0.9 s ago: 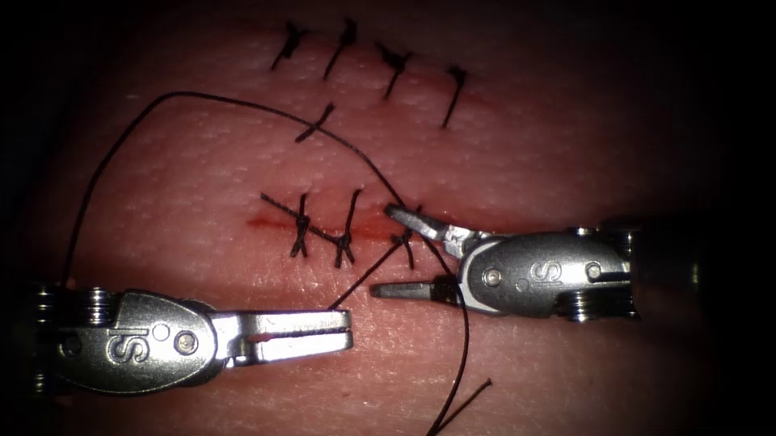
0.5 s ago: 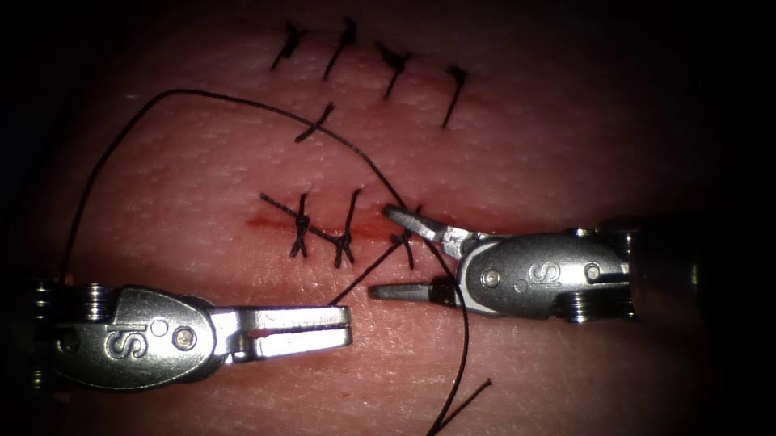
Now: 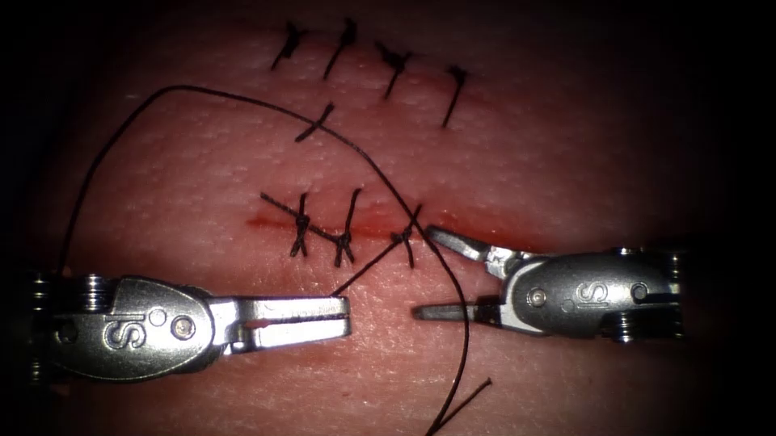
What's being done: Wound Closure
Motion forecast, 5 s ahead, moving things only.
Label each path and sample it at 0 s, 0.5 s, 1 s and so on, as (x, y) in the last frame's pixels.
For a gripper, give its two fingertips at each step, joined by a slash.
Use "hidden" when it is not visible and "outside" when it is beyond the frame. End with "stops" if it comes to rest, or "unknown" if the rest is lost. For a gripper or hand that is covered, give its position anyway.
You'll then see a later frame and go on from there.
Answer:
short black suture piece: (335, 297) (335, 297) (335, 297) (335, 297) (335, 297) (337, 299) (337, 303) (336, 308) (335, 311) (335, 311) (317, 314)
left gripper: (348, 305)/(349, 327) (348, 308)/(350, 329) (351, 309)/(352, 329) (351, 308)/(352, 329) (352, 308)/(353, 328) (354, 310)/(355, 332) (356, 315)/(358, 335) (354, 324)/(356, 345) (354, 329)/(355, 351) (352, 329)/(354, 351) (334, 328)/(336, 351)
right gripper: (428, 230)/(412, 312) (518, 195)/(500, 281) (492, 159)/(474, 253) (421, 181)/(407, 271) (350, 202)/(339, 289) (331, 200)/(326, 282) (315, 196)/(310, 280) (307, 214)/(304, 255) (303, 228)/(301, 242) (304, 230)/(303, 245) (326, 196)/(317, 267)

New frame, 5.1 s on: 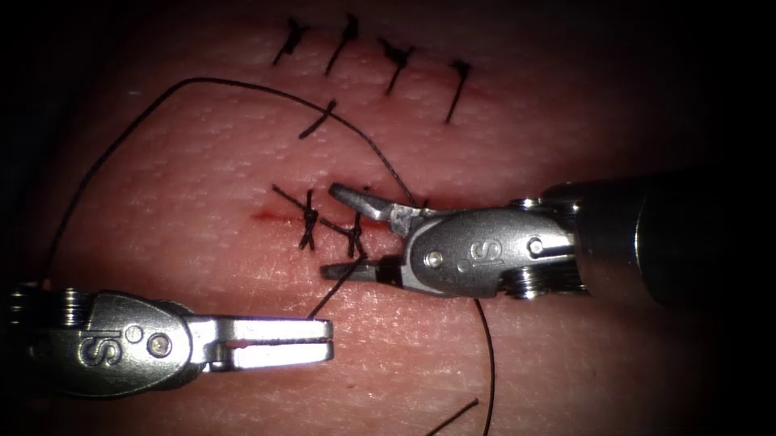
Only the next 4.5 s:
short black suture piece: (314, 315) (304, 314) (291, 355) (299, 360) stops
long black suture thread: (275, 218) (274, 214) (273, 234) (281, 271) (283, 282) (271, 277) (269, 256) (268, 232) (269, 216) (274, 216)
left gripper: (331, 328)/(332, 351) (321, 331)/(321, 354) (303, 380)/(302, 398) (300, 401)/(299, 418) (285, 384)/(273, 433) (250, 362)/(249, 434) (210, 306)/(225, 406) (202, 236)/(229, 361) (244, 193)/(275, 332) (273, 201)/(303, 340)
right gripper: (330, 189)/(320, 271) (413, 194)/(400, 277) (527, 171)/(510, 256) (538, 172)/(521, 256) (539, 174)/(522, 258) (535, 179)/(517, 263) (535, 182)/(516, 265) (541, 182)/(522, 266) (551, 181)/(532, 265) (554, 179)/(536, 264)

